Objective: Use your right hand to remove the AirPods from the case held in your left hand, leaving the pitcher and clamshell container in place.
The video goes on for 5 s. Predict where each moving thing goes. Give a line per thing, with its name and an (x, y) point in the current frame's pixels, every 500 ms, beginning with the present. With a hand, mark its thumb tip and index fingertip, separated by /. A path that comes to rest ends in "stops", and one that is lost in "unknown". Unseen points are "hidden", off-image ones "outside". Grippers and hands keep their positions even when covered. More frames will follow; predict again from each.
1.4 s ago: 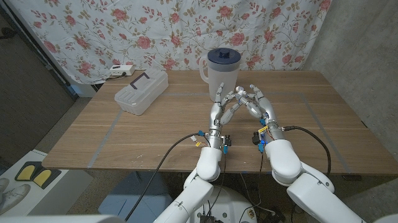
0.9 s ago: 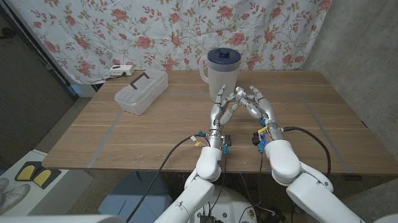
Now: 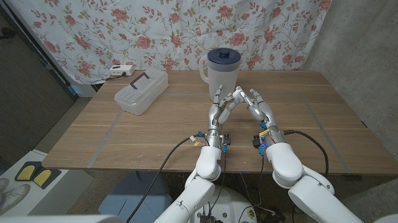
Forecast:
white AirPods case: (238, 94) (234, 91) (229, 88) (226, 85) (224, 84) (223, 84) (225, 87) (225, 88) stops
left robot hand: (238, 99)/(234, 94) (233, 96)/(230, 92) (228, 93)/(225, 89) (224, 90)/(221, 87) (222, 89)/(220, 87) (222, 90)/(220, 87) (223, 92)/(221, 89) (224, 94)/(223, 90) stops
right robot hand: (241, 92)/(248, 97) (246, 92)/(253, 97) (250, 91)/(259, 97) stops

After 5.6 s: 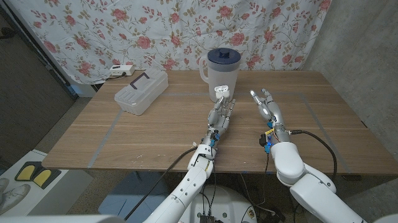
right robot hand: (251, 92)/(260, 98) (251, 92)/(260, 98) (253, 93)/(261, 99) (254, 94)/(262, 100) (255, 96)/(263, 102) (255, 95)/(263, 100) (255, 93)/(262, 96) (255, 90)/(261, 91) (253, 84)/(258, 83) (249, 83)/(253, 81) (247, 84)/(250, 82)

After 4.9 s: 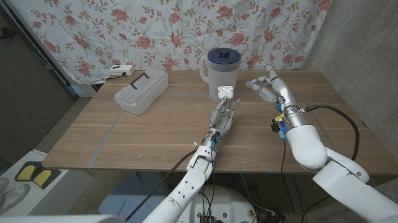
right robot hand: (248, 84)/(251, 82) (243, 85)/(247, 83) (239, 85)/(243, 84) (234, 85)/(237, 83) (231, 86)/(233, 84) (231, 85)/(230, 82) (231, 82)/(229, 81) (231, 82)/(229, 81) (230, 83)/(228, 81) stops

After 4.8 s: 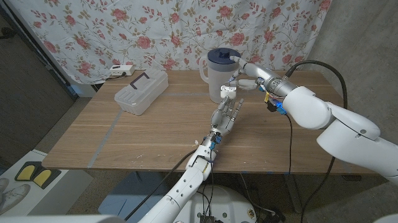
right robot hand: (229, 84)/(227, 83) (229, 85)/(226, 84) (228, 85)/(226, 85) (228, 86)/(225, 85) (228, 87)/(226, 86) (228, 88)/(227, 87) (230, 90)/(230, 88) (233, 91)/(233, 89) (235, 92)/(234, 89) stops

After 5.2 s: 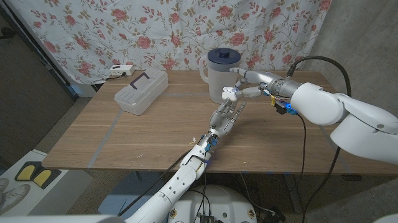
white AirPods case: (230, 94) (231, 94) (232, 95) (233, 95) (232, 94) (229, 94) (221, 94) (218, 92) (217, 90) (218, 87) (217, 86)
white AirPod earbud: (234, 94) (235, 94) (236, 94) (237, 92) (240, 89) (245, 84) (252, 82) (250, 90) (249, 99) (249, 104) (249, 109)
left robot hand: (228, 99)/(229, 96) (229, 99)/(229, 96) (230, 100)/(231, 97) (231, 100)/(232, 97) (230, 100)/(231, 96) (228, 99)/(228, 96) (220, 99)/(220, 96) (216, 98)/(217, 95) (215, 96)/(216, 93) (215, 93)/(217, 90) (215, 91)/(217, 88)
right robot hand: (236, 94)/(235, 90) (237, 94)/(236, 90) (238, 93)/(236, 90) (238, 90)/(237, 88) (241, 86)/(240, 84) (246, 82)/(245, 79) (254, 81)/(253, 79) (251, 88)/(251, 85) (249, 97)/(249, 95) (249, 101)/(250, 99) (250, 106)/(251, 104)

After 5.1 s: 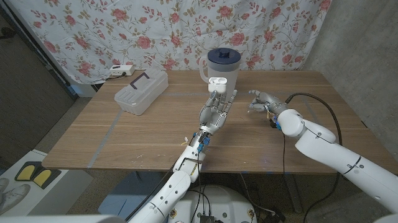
white AirPod earbud: (249, 110) (249, 113) (250, 115) (250, 115) (250, 116) (251, 117) stops
right robot hand: (250, 107)/(251, 105) (250, 110)/(251, 108) (250, 111)/(252, 110) (250, 112)/(251, 110) (251, 113)/(251, 111) (251, 114)/(251, 112) (253, 110)/(253, 106) (255, 103)/(256, 99) (255, 96)/(257, 92) (255, 91)/(258, 87) (256, 89)/(259, 85)

